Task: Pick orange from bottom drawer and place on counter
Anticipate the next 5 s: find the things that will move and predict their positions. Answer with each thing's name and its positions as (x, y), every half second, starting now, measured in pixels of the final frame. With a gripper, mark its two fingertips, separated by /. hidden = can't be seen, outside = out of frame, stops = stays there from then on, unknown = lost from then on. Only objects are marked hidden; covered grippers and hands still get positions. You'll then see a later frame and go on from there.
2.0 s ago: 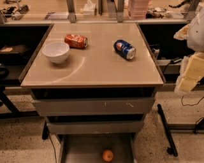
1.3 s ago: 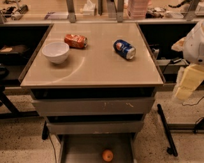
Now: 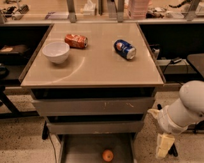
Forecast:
white gripper with yellow fingers: (148, 111)/(159, 157) (145, 116)/(157, 162) (142, 122)/(152, 162) (141, 128)/(145, 162) (136, 133)/(141, 162) (135, 133)/(139, 162) (131, 132)/(134, 162) (125, 134)/(131, 162) (123, 134)/(130, 162) (119, 140)/(125, 162) (114, 143)/(119, 162)

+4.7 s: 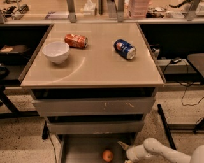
orange: (108, 156) (108, 156) (108, 156) (108, 156) (108, 156) (108, 157) (108, 158) (108, 158) (110, 159) (112, 156) (117, 151)
white gripper with yellow fingers: (118, 142)/(124, 162) (112, 143)/(117, 162) (109, 143)/(114, 162) (108, 143)/(112, 162) (106, 146)/(110, 162) (105, 149)/(109, 162) (105, 151)/(108, 162) (105, 151)/(109, 162) (107, 151)/(111, 162) (109, 148)/(113, 162) (112, 142)/(115, 160)

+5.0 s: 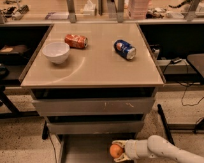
orange: (117, 151) (122, 144) (127, 138) (130, 133) (130, 134) (130, 128) (129, 105) (125, 79) (122, 69) (120, 64) (114, 54)
white gripper with yellow fingers: (112, 142)/(115, 160) (117, 135)/(120, 154) (122, 128)/(125, 148) (125, 124)/(128, 144) (123, 123)/(128, 145) (122, 117)/(129, 141) (121, 93)/(128, 119) (118, 67)/(125, 93) (114, 57)/(122, 82) (112, 53)/(121, 78) (107, 43)/(114, 65)

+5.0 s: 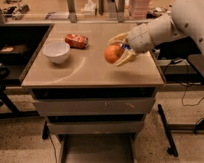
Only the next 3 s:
orange: (114, 54) (110, 49) (105, 48) (102, 52) (101, 53) (101, 53) (100, 52)
white gripper with yellow fingers: (107, 43)/(114, 65) (104, 38)/(109, 59) (100, 39)/(104, 56) (96, 43)/(101, 60) (95, 45)/(100, 61) (95, 44)/(100, 61) (95, 43)/(99, 60)

